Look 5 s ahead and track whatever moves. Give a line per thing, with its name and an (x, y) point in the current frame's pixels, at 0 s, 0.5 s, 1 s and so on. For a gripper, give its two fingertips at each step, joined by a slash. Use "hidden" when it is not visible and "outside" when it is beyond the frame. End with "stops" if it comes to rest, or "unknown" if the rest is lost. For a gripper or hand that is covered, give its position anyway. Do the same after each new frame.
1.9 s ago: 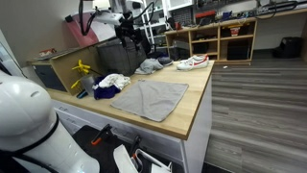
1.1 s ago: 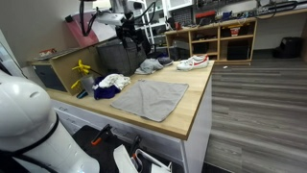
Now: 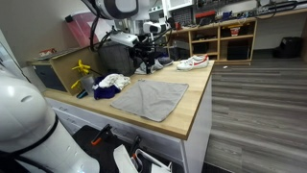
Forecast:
gripper: (149, 73)/(137, 68) (153, 78)/(140, 73) (152, 79)/(140, 73) (151, 91)/(139, 85) (155, 102)/(143, 96) (162, 115)/(149, 107) (168, 119)/(155, 111) (171, 119)/(159, 112) (168, 120)/(162, 116) (167, 113)/(166, 113) (164, 100)/(163, 100)

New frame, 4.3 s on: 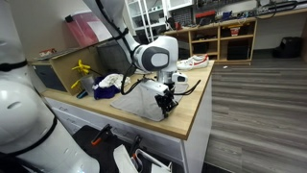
grey towel: (151, 98) (149, 97) (148, 96) (147, 95) (145, 94) (144, 94) (141, 94) (139, 94) (138, 94) stops
gripper: (167, 117)/(165, 116) (166, 106)/(166, 106) (159, 94)/(159, 94) (153, 85)/(152, 85) (147, 82)/(146, 82) (139, 82)/(139, 82) (132, 82)/(132, 82) (125, 85)/(125, 85) (119, 88)/(118, 88) (115, 90)/(115, 90) (112, 92)/(112, 92)

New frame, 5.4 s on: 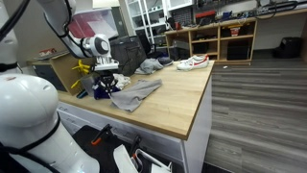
gripper: (110, 95)/(110, 95) (112, 98)/(111, 98) (117, 96)/(108, 97) (126, 88)/(113, 87) (143, 85)/(132, 83) (150, 82)/(142, 78) (150, 82)/(142, 78) (154, 86)/(147, 82) (150, 80)/(144, 77) (149, 79)/(142, 76) (150, 82)/(143, 79)

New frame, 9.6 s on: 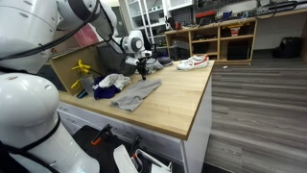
grey towel: (136, 94) (136, 94) (136, 93) (136, 93) (136, 93) (136, 94) (136, 94) (136, 94) (136, 94) (139, 95) (145, 96)
gripper: (145, 79)/(144, 79) (144, 78)/(144, 78) (142, 73)/(141, 73) (138, 73)/(138, 73) (140, 73)/(137, 72) (145, 72)/(141, 71) (147, 81)/(147, 81) (148, 84)/(148, 84) (150, 84)/(150, 84) (155, 85)/(155, 85) (164, 88)/(164, 88)

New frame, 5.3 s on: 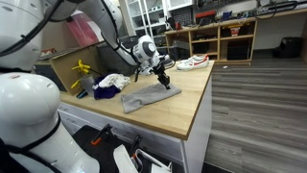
gripper: (169, 89)/(169, 89) (171, 88)/(171, 88) (171, 82)/(170, 82) (157, 77)/(156, 77) (136, 75)/(129, 73) (124, 82)/(112, 81) (122, 86)/(109, 88) (120, 90)/(107, 94) (125, 101)/(112, 105) (130, 99)/(117, 103) (129, 99)/(116, 102)

